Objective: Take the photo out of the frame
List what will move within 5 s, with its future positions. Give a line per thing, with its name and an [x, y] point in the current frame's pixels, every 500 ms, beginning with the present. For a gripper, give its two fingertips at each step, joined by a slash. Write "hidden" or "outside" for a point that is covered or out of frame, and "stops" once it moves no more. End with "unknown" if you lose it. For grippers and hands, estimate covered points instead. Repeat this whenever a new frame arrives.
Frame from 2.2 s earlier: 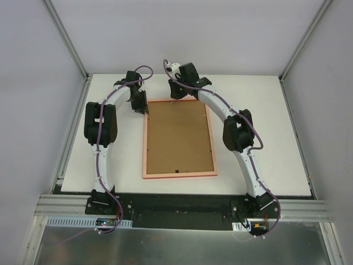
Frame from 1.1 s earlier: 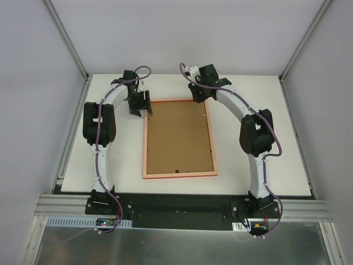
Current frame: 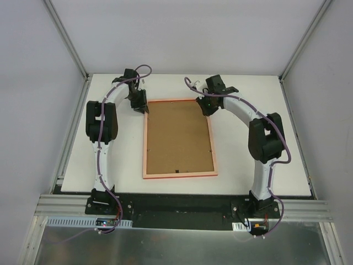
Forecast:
thin red-handled screwdriver: [207, 112] [207, 112] [207, 111] [208, 112] [208, 112] [208, 114] [208, 116] [208, 118] [208, 116] [207, 109] [209, 123]
left gripper: [144, 114]/[149, 113] [144, 114]/[149, 113] [144, 114]/[149, 113] [144, 114]/[149, 113] [144, 112]/[148, 112] [143, 112]/[148, 112] [143, 111]/[148, 111] [143, 110]/[148, 111] [142, 109]/[149, 110] [138, 106]/[152, 109] [172, 133]/[182, 116]
right gripper: [205, 115]/[209, 116] [205, 115]/[209, 115] [206, 113]/[210, 114] [207, 114]/[210, 115] [207, 115]/[211, 115] [208, 117]/[210, 115] [208, 119]/[210, 116] [208, 120]/[209, 117] [207, 118]/[209, 116] [205, 109]/[209, 110] [207, 124]/[210, 125]

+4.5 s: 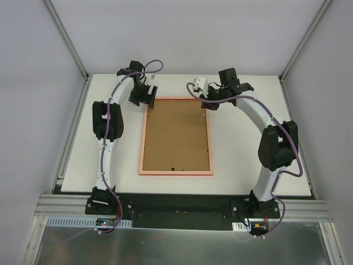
thin red-handled screwdriver: [207, 108] [209, 124] [207, 129] [206, 131] [206, 136] [206, 136] [206, 137] [208, 138] [209, 136] [211, 112] [210, 99]
left gripper: [138, 106]/[152, 109] [174, 135]/[185, 117] [176, 158]/[188, 143] [174, 175]/[187, 166] [174, 176]/[190, 170] [178, 177]/[184, 171] [179, 176]/[182, 171] [182, 175]/[185, 170] [182, 172]/[188, 167] [171, 154]/[189, 144] [164, 124]/[176, 108]
right gripper: [205, 108]/[208, 110] [207, 125]/[210, 126] [205, 131]/[208, 131] [203, 133]/[207, 132] [204, 139]/[207, 137] [204, 138]/[208, 137] [204, 139]/[208, 138] [206, 141]/[209, 139] [207, 139]/[211, 137] [208, 113]/[212, 113] [208, 100]/[211, 100]

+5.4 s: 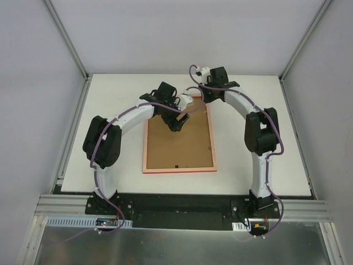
thin red-handled screwdriver: [207, 101] [207, 106] [207, 110] [207, 112] [207, 112] [207, 113] [208, 114] [208, 114] [210, 112] [210, 108] [210, 108]
left gripper: [177, 131]/[189, 116] [183, 150]/[197, 138] [190, 170]/[205, 160] [191, 172]/[202, 165] [191, 172]/[196, 167] [189, 173]/[192, 168] [186, 175]/[189, 170] [183, 178]/[186, 173] [179, 181]/[182, 176] [179, 181]/[185, 175] [176, 177]/[193, 169]
right gripper: [205, 102]/[209, 103] [205, 107]/[209, 107] [205, 111]/[209, 112] [205, 113]/[208, 114] [205, 113]/[208, 115] [205, 114]/[209, 115] [206, 115]/[209, 115] [207, 116]/[210, 116] [208, 113]/[212, 113] [208, 108]/[211, 109] [207, 109]/[211, 109]

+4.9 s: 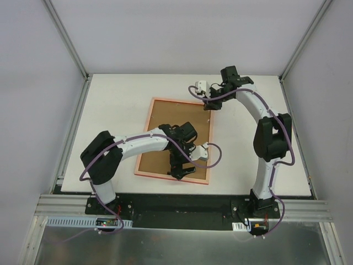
pink picture frame with brown backing: [178, 139] [178, 139] [178, 139] [178, 139] [179, 140] [182, 141] [185, 142] stops
thin red-handled screwdriver: [210, 109] [206, 103] [201, 98] [196, 93] [185, 96] [175, 99] [169, 104] [169, 105] [166, 108] [164, 111] [163, 111]
left gripper: [178, 179]/[195, 170] [164, 163]/[180, 158] [151, 146]/[166, 145] [138, 130]/[152, 133] [142, 133]/[151, 135] [146, 136]/[151, 136] [151, 136]/[156, 136] stops
right gripper: [208, 109]/[212, 110] [203, 104]/[207, 105] [199, 98]/[202, 100] [194, 93]/[198, 95] [183, 96]/[187, 97] [173, 100]/[176, 101] [167, 105]/[171, 106] [167, 106]/[171, 107] [164, 109]/[167, 110] [162, 112]/[165, 113] [161, 112]/[165, 113]

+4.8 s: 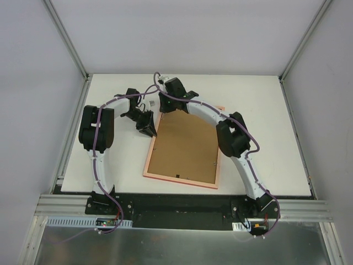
thin red-handled screwdriver: [163, 111] [163, 111] [163, 111] [164, 111] [165, 109] [170, 108] [174, 118] [163, 127] [159, 131] [158, 134] [157, 137]
right gripper: [161, 112]/[165, 113] [161, 112]/[164, 113] [161, 112]/[164, 113] [162, 113]/[165, 113] [163, 111]/[167, 111] [168, 109]/[172, 109] [171, 119]/[175, 120] [161, 128]/[165, 128] [157, 132]/[161, 132] [156, 135]/[160, 135] [155, 138]/[158, 139]

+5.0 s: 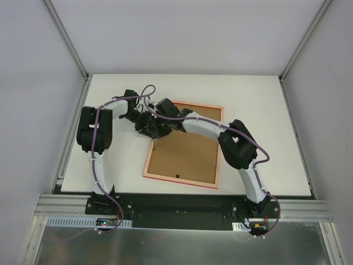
pink picture frame with brown backing: [187, 141] [187, 141] [186, 141] [185, 139] [187, 133] [197, 127] [200, 126] [200, 126] [200, 126] [204, 127] [211, 127]
thin red-handled screwdriver: [157, 137] [156, 139] [156, 139] [162, 131] [192, 116] [211, 121] [215, 120] [215, 123] [215, 124] [214, 124] [209, 123]
left gripper: [152, 136]/[157, 136] [151, 136]/[156, 136] [151, 136]/[156, 136] [151, 135]/[156, 134] [154, 125]/[159, 125] [167, 111]/[172, 114] [163, 110]/[172, 115] [150, 127]/[159, 131] [152, 128]/[159, 132] [157, 125]/[161, 128] [167, 111]/[170, 114]
right gripper: [155, 138]/[158, 139] [154, 140]/[158, 140] [153, 141]/[157, 141] [160, 132]/[163, 133] [190, 117]/[193, 119] [209, 121]/[213, 123] [213, 120]/[217, 122] [213, 122]/[217, 124] [212, 123]/[216, 125] [212, 123]/[216, 125] [207, 123]/[211, 125]

